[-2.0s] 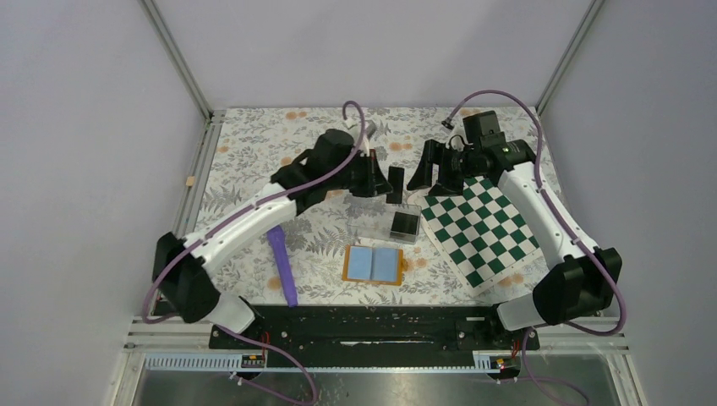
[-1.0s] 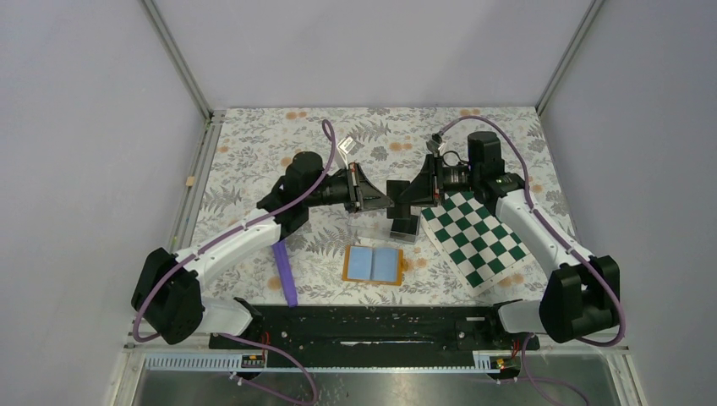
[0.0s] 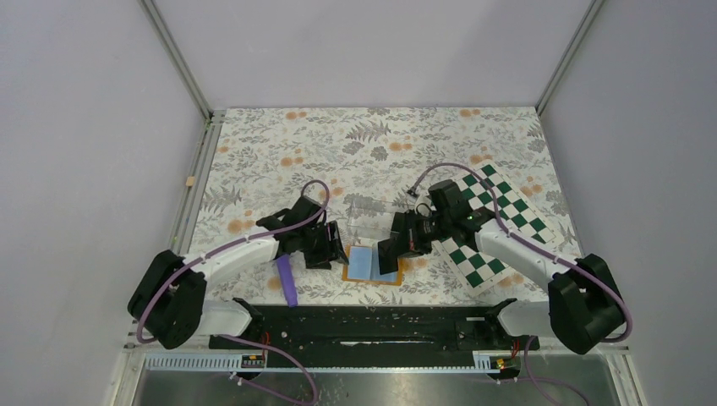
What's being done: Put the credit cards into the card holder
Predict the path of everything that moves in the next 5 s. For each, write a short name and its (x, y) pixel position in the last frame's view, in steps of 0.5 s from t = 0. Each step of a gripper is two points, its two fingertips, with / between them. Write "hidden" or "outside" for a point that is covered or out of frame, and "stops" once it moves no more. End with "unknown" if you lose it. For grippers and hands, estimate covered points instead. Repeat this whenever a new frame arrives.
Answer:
robot's left gripper: (332, 266)/(347, 262) (342, 271)/(347, 269) (349, 278)/(350, 278) (349, 278)/(350, 278) (349, 279)/(350, 279) (350, 280)/(351, 280) (352, 281)/(353, 281) stops

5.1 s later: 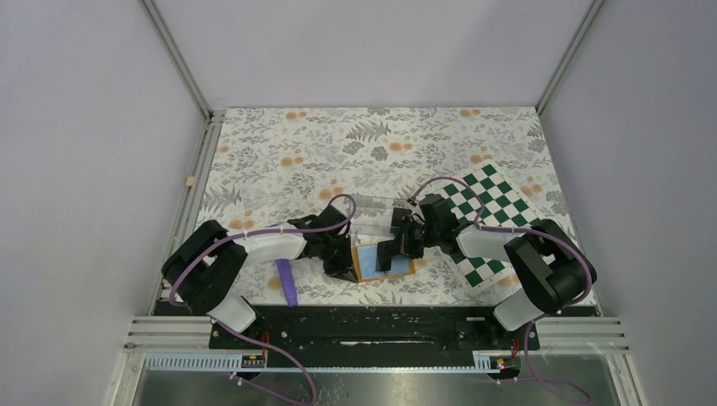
robot's right gripper: (384, 256)/(384, 256) (384, 259)/(384, 259) (383, 261)/(383, 261) (384, 262)/(384, 262) (391, 270)/(391, 270) (391, 270)/(391, 270) (394, 262)/(394, 262) (398, 258)/(398, 258) (392, 255)/(392, 255) (395, 257)/(395, 257) (397, 260)/(397, 260)

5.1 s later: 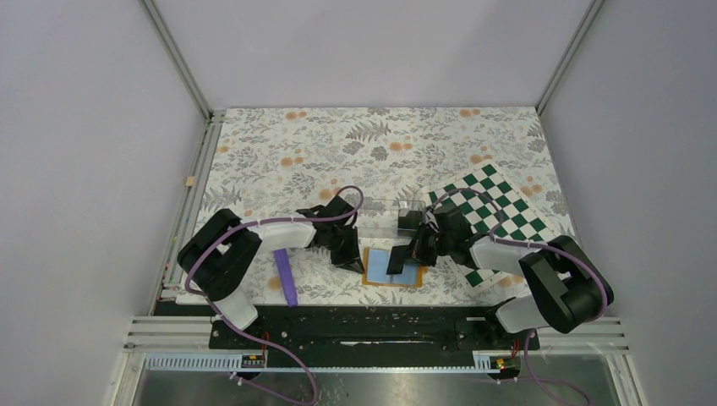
black credit card: (397, 260) (398, 261) (399, 261) (401, 263) (400, 266) (401, 269) (411, 273) (420, 274) stops
orange card holder with blue pockets: (393, 267) (394, 268) (396, 268) (399, 269) (399, 269) (400, 270) (410, 274) (419, 275) (425, 276) stops
robot's left gripper: (363, 271)/(364, 271) (364, 272)/(365, 272) (365, 273)/(366, 273) (368, 275)/(369, 274) (368, 275)/(369, 274) (369, 275)/(369, 275) (373, 276)/(373, 276) (377, 274)/(377, 274) (383, 271)/(393, 268) (395, 270)/(404, 267) (400, 263)/(406, 260)
robot's right gripper: (397, 260)/(397, 260) (398, 261)/(398, 261) (398, 260)/(398, 260) (400, 263)/(400, 263) (399, 268)/(399, 268) (396, 269)/(396, 269) (398, 273)/(409, 276) (400, 275)/(420, 278) stops

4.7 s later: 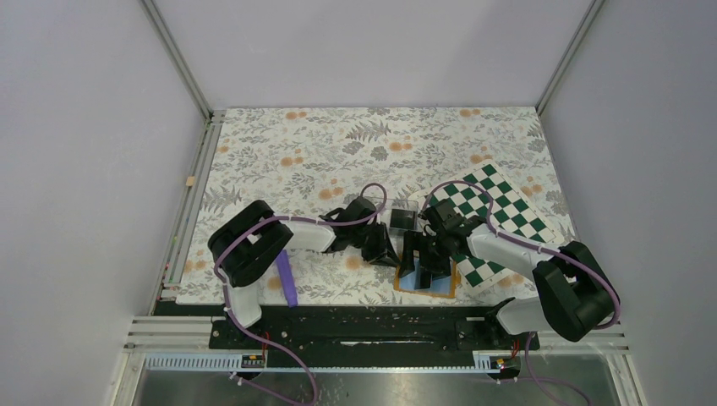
orange card holder with blue pockets: (426, 277) (426, 277) (423, 278) (417, 282) (413, 282) (412, 282) (411, 282) (411, 282) (414, 282) stops
robot's left gripper: (399, 265)/(401, 264) (400, 263)/(408, 259) (399, 267)/(404, 266) (398, 269)/(402, 268) (394, 271)/(395, 271) (389, 274)/(389, 274) (388, 275)/(388, 274) (383, 278)/(389, 276) (382, 278)/(391, 276) (383, 277)/(391, 275) (398, 273)/(399, 273)

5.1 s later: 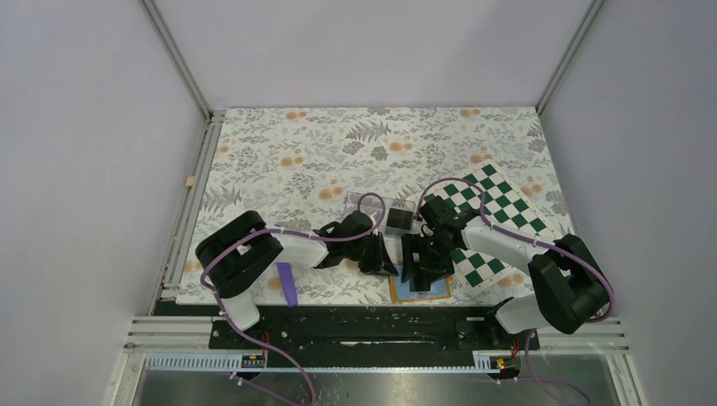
black credit card: (421, 277) (405, 275) (404, 275) (402, 276) (401, 280) (401, 282) stops
orange card holder with blue pockets: (419, 282) (404, 282) (403, 282) (402, 282) (400, 282) (400, 282) (399, 283) stops
robot's left gripper: (396, 273)/(397, 273) (381, 274)/(382, 273) stops
robot's right gripper: (403, 280)/(428, 281) (395, 270)/(418, 272) (396, 263)/(410, 268) (403, 271)/(405, 272) (402, 275)/(402, 275) (402, 276)/(402, 276) (401, 277)/(401, 277) (405, 277)/(405, 277) (400, 280)/(400, 280) (396, 280)/(396, 280) (395, 284)/(402, 287)

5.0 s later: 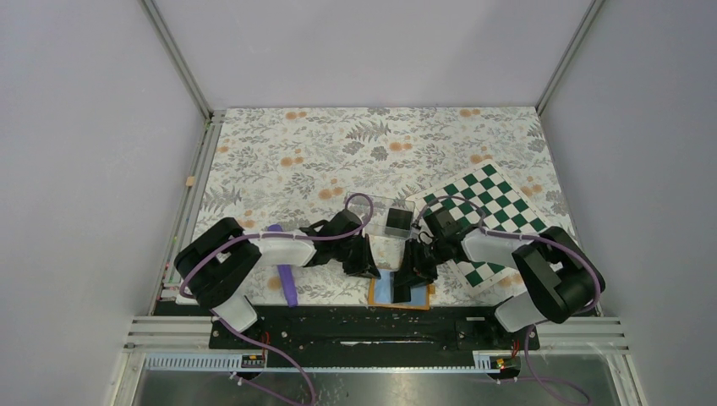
black credit card: (401, 287) (405, 285) (408, 285) (399, 286) (395, 286) (394, 285) (390, 283) (383, 281) (385, 282) (402, 290) (414, 295)
robot's left gripper: (378, 275)/(379, 275) (379, 274)/(380, 274) (376, 276)/(380, 274) (380, 279)/(380, 278) (382, 277)/(384, 276) (389, 276)/(390, 275) (365, 269)/(376, 264) (366, 251)/(385, 250) (373, 266)/(384, 266) (389, 299)/(396, 298) (381, 293)/(400, 294)
robot's right gripper: (395, 284)/(403, 287) (392, 280)/(411, 285) (396, 283)/(413, 286) (396, 287)/(407, 289) (383, 289)/(397, 292) (381, 289)/(401, 294) (382, 278)/(406, 279) (395, 290)/(418, 293) (397, 287)/(418, 294) (391, 264)/(406, 268) (396, 261)/(418, 263)

